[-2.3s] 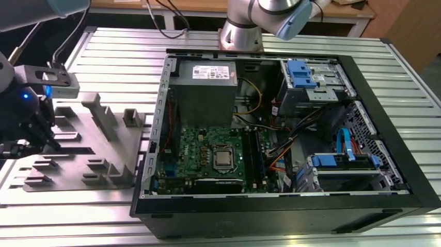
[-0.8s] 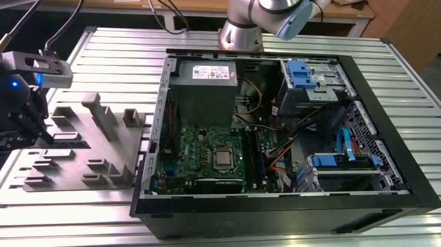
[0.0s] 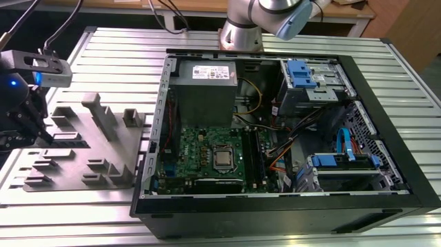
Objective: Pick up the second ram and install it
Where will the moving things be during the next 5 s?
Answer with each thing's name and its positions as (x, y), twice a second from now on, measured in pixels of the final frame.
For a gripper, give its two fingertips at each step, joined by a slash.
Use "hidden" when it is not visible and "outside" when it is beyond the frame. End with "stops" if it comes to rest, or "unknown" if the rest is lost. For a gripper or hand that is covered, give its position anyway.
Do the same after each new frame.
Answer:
RAM stick: (51, 144) (49, 142) (46, 140) (44, 138) (42, 136) (40, 134) (38, 131) (36, 129) (33, 126) (31, 123) (28, 120)
gripper: (49, 151)/(49, 151) (47, 150)/(47, 150) (44, 147)/(44, 147) (41, 145)/(41, 145) (40, 143)/(40, 143) (38, 142)/(38, 142) (36, 140)/(36, 140) (33, 137)/(33, 137) (30, 135)/(30, 135) (27, 132)/(27, 132) (24, 129)/(24, 129)

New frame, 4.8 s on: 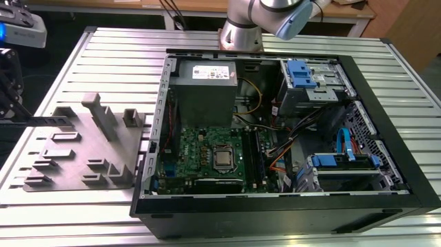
RAM stick: (29, 121) (26, 119) (23, 115) (20, 111) (16, 107) (11, 102) (6, 97) (2, 92) (1, 90) (1, 90) (8, 90)
gripper: (25, 130)/(25, 130) (22, 127)/(22, 127) (19, 124)/(19, 124) (14, 120)/(14, 120) (10, 116)/(10, 116) (6, 112)/(6, 112) outside outside outside outside (0, 99)/(0, 99)

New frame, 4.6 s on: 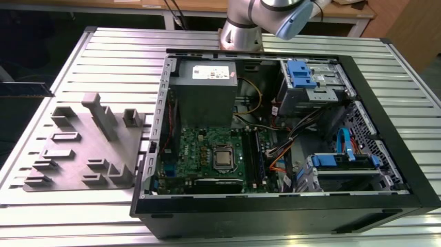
RAM stick: (1, 90) (10, 90) (18, 90) (27, 90) (36, 90) (48, 90) (56, 90) (68, 90) (81, 90) (94, 90) (107, 90)
gripper: outside (2, 99)/(2, 99) (11, 99)/(11, 99) (21, 99)/(21, 99) (32, 99)/(32, 99) (43, 99)/(43, 99) (54, 99)/(54, 99) (67, 98)/(67, 98) (80, 98)/(80, 98) (93, 98)/(93, 98) (105, 98)/(105, 98)

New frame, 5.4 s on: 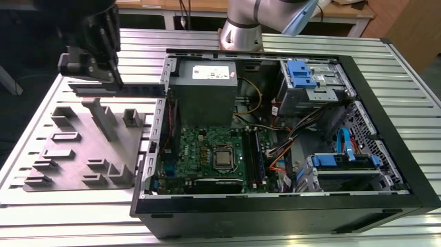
RAM stick: (118, 90) (126, 90) (135, 91) (143, 91) (152, 91) (157, 91) (161, 91) (164, 91) (167, 91) (171, 91) (176, 91)
gripper: (116, 98)/(116, 98) (128, 98)/(128, 98) (136, 98)/(136, 98) (143, 98)/(143, 98) (149, 98)/(149, 98) (153, 98)/(153, 98) (156, 98)/(156, 98) (160, 97)/(160, 97) (164, 97)/(164, 97) (168, 97)/(168, 97) (173, 97)/(173, 97)

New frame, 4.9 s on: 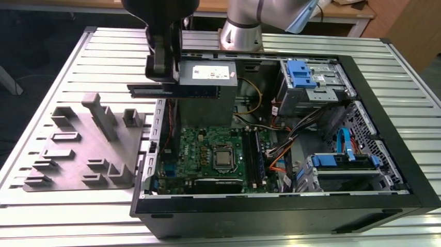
RAM stick: (174, 91) (183, 91) (191, 92) (197, 95) (202, 98) (207, 102) (212, 106) (218, 109) (224, 113) (230, 116) (231, 118)
gripper: (172, 97)/(172, 97) (180, 97)/(180, 97) (188, 97)/(188, 97) (194, 99)/(194, 99) (199, 102)/(199, 102) (204, 105)/(204, 105) (209, 110)/(209, 110) (216, 114)/(216, 114) (226, 117)/(226, 117) (231, 120)/(231, 120) (231, 123)/(231, 123)

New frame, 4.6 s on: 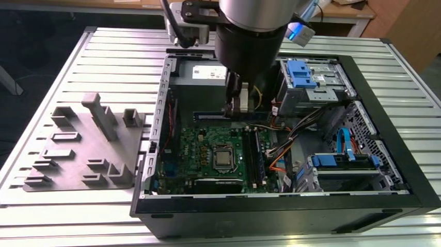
RAM stick: (232, 117) (231, 119) (231, 121) (231, 123) (230, 125) stops
gripper: (231, 121)/(231, 121) (231, 124)/(231, 124) (230, 125)/(230, 125) (230, 126)/(230, 126) (229, 129)/(229, 129) stops

